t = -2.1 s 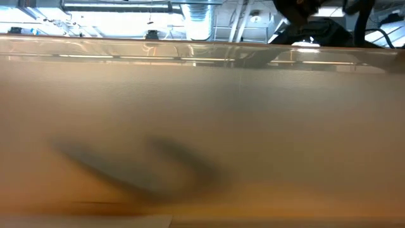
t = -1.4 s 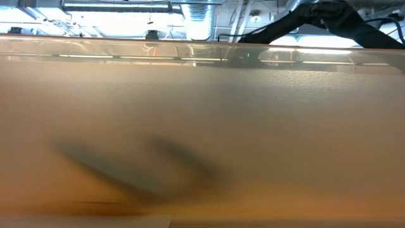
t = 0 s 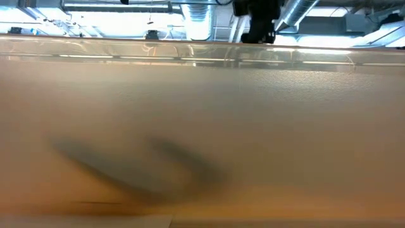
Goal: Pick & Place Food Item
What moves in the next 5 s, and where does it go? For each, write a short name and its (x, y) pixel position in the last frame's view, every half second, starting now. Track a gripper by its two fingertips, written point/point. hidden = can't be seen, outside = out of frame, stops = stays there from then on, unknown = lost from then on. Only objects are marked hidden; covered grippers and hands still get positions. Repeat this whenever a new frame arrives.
grey plastic utensil: hidden (296, 17) (252, 18) (212, 35) hidden hidden hidden hidden hidden hidden hidden
right gripper: (254, 60)/(259, 60) outside outside (214, 22)/(218, 21) (209, 51)/(214, 49) (203, 72)/(208, 71) (199, 87)/(205, 85) (175, 87)/(194, 86) (170, 89)/(198, 89) (192, 92)/(217, 92) (199, 91)/(226, 92)

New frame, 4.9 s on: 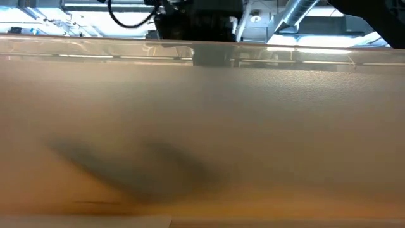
right gripper: (199, 95)/(225, 95) (197, 74)/(233, 80) (211, 41)/(245, 48) (240, 30)/(262, 33) (243, 75)/(266, 75) (225, 105)/(255, 105) (220, 122)/(251, 122) (222, 130)/(252, 130) (224, 138)/(253, 138) (227, 146)/(247, 146) (230, 149)/(241, 149)

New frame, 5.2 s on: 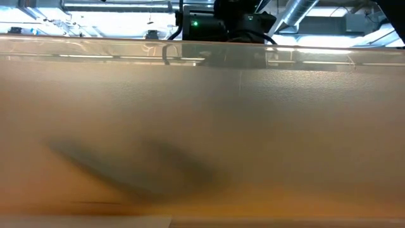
brown and red food packet: hidden hidden hidden hidden hidden (249, 44) (261, 19) hidden hidden hidden hidden
right gripper: (231, 149)/(239, 149) (220, 136)/(228, 136) (215, 120)/(223, 120) (224, 100)/(232, 100) (236, 75)/(244, 75) (249, 41)/(256, 42) (259, 19)/(266, 20) outside outside outside outside

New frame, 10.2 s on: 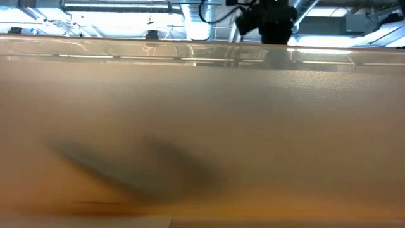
left gripper: outside outside outside outside outside outside outside outside (99, 48)/(124, 15) (90, 63)/(117, 35) (85, 60)/(110, 30)
right gripper: (273, 79)/(280, 79) (284, 101)/(291, 101) (290, 115)/(299, 115) (284, 117)/(302, 117) (282, 97)/(302, 96) (291, 47)/(297, 44) (293, 21)/(330, 5) (308, 32)/(356, 5) (312, 38)/(338, 10) (310, 43)/(309, 7) (309, 47)/(294, 3)

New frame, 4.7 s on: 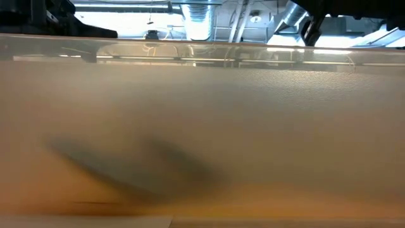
left gripper: (90, 63)/(116, 34) (81, 58)/(106, 27) (84, 71)/(109, 46) (83, 82)/(109, 59) (78, 85)/(107, 62) stops
right gripper: (309, 47)/(294, 3) (309, 47)/(294, 3) (301, 49)/(288, 6) (306, 51)/(297, 10) (328, 52)/(323, 15) (343, 62)/(329, 29) (348, 76)/(328, 50) (351, 79)/(329, 58) stops

